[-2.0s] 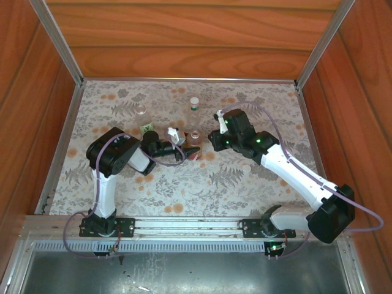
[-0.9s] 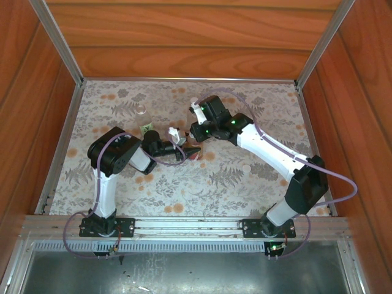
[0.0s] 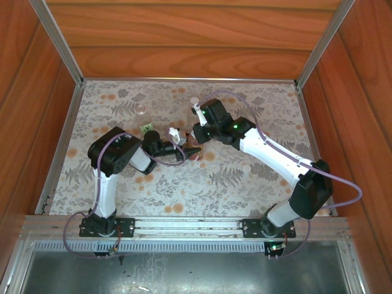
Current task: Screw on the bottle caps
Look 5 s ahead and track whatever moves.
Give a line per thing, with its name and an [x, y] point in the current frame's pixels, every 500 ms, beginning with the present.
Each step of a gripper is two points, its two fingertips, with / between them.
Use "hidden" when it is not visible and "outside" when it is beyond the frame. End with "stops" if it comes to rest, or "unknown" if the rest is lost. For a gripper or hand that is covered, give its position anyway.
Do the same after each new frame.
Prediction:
robot's right gripper: [195, 130]/[200, 128] [197, 130]/[201, 128] [198, 131]/[203, 129] [198, 130]/[202, 128] [199, 129]/[202, 128] [197, 130]/[200, 129] [198, 132]/[199, 132] [198, 138]/[201, 138] [196, 131]/[200, 130] [196, 131]/[198, 130] [197, 139]/[199, 139]

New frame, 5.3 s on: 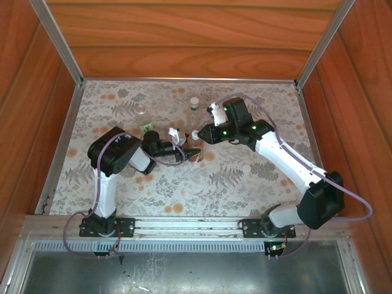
amber tea bottle with red label: [195, 149] [195, 149] [195, 149] [195, 149] [195, 149] [192, 150] [188, 151] [186, 156] [184, 156] [185, 154] [187, 153]
white bottle cap: [195, 134] [195, 134] [195, 134] [195, 134] [195, 135] [195, 140] [195, 149] hidden hidden hidden [192, 151]
robot's left gripper: [198, 140]/[200, 151] [198, 140]/[200, 151] [198, 140]/[200, 151] [198, 140]/[200, 151] [198, 140]/[200, 151] [194, 142]/[198, 155] [191, 146]/[194, 160] [189, 152]/[191, 166] [188, 152]/[190, 166] [185, 145]/[189, 159] [185, 145]/[188, 159]
robot's right gripper: [198, 135]/[202, 134] [196, 131]/[198, 131] [198, 141]/[199, 141] [197, 133]/[201, 132] [199, 140]/[200, 140] [202, 147]/[210, 138] [201, 168]/[199, 152] [196, 163]/[195, 152] [196, 162]/[195, 155] [192, 155]/[196, 150] [189, 157]/[201, 148]

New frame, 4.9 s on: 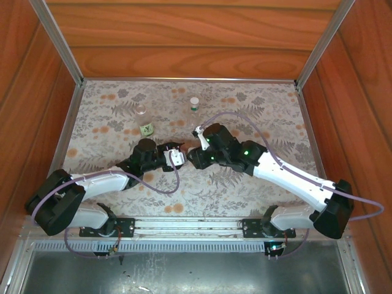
robot's right gripper: [188, 156]/[198, 151] [196, 164]/[198, 149] [193, 161]/[192, 154] [190, 155]/[195, 152] [195, 162]/[202, 149] [195, 161]/[194, 152] [192, 160]/[192, 151] [190, 155]/[194, 150] [193, 159]/[202, 149] [196, 162]/[196, 152] [193, 159]/[193, 152]

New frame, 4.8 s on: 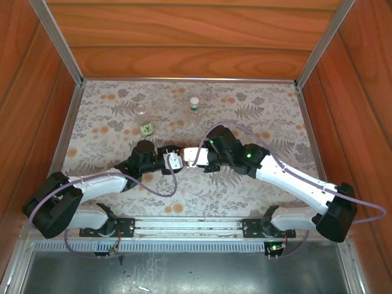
robot's right gripper: [193, 160]/[193, 153] [191, 156]/[196, 153] [195, 164]/[202, 154] [196, 162]/[195, 152] [193, 161]/[192, 152] [192, 159]/[192, 152] [189, 155]/[195, 154] [197, 165]/[199, 152] [194, 160]/[193, 154] [191, 154]/[195, 152] [191, 158]/[197, 149]

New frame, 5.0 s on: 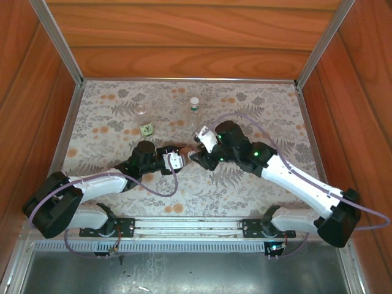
amber tea bottle with red label: [184, 155] [184, 155] [184, 155] [184, 155] [185, 156] [184, 155] [183, 155] [184, 155] [184, 151] [183, 150] [189, 144]
white bottle cap: [192, 155] hidden hidden [192, 155] [192, 156] hidden [191, 153] [193, 154] [193, 146] [193, 137] [198, 129]
robot's left gripper: [184, 149]/[187, 163] [185, 149]/[187, 163] [184, 149]/[187, 163] [184, 149]/[187, 162] [185, 148]/[188, 162] [185, 148]/[187, 162] [184, 148]/[187, 162] [184, 148]/[187, 162] [185, 148]/[188, 162] [186, 140]/[192, 153] [187, 141]/[192, 154]
robot's right gripper: [191, 158]/[197, 149] [195, 161]/[195, 150] [194, 160]/[193, 153] [189, 157]/[194, 156] [198, 160]/[202, 151] [193, 160]/[194, 149] [192, 158]/[193, 151] [191, 154]/[197, 153] [193, 150]/[207, 145] [192, 142]/[204, 134] [189, 141]/[194, 138]

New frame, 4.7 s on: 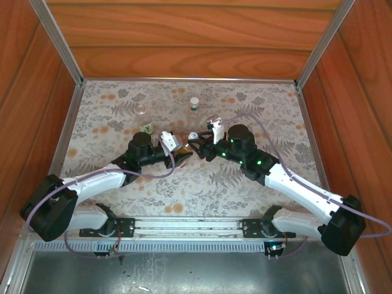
amber tea bottle with red label: [183, 151] [194, 139] [204, 127] [209, 118] [213, 111] stops
white bottle cap: [193, 136] [201, 125] [209, 113] [213, 103] [214, 94] stops
clear bottle with light green label: [145, 121] [145, 121] [145, 121] [145, 121] [145, 121] [145, 121] [145, 121] [145, 121] [148, 123] [180, 139] [187, 148]
robot's left gripper: [187, 141]/[192, 153] [187, 140]/[193, 155] [172, 136]/[185, 154] [158, 136]/[176, 150] [147, 130]/[167, 141] [125, 121]/[147, 128] [132, 108]/[151, 115] [139, 106]/[150, 111] [146, 109]/[153, 112] [179, 126]/[183, 133] [190, 136]/[192, 144]
robot's right gripper: [189, 142]/[197, 136] [189, 141]/[194, 137] [206, 121]/[212, 119] [210, 99]/[217, 98] [207, 100]/[227, 94] [212, 109]/[232, 102] [210, 115]/[229, 108] [209, 116]/[228, 108] stops

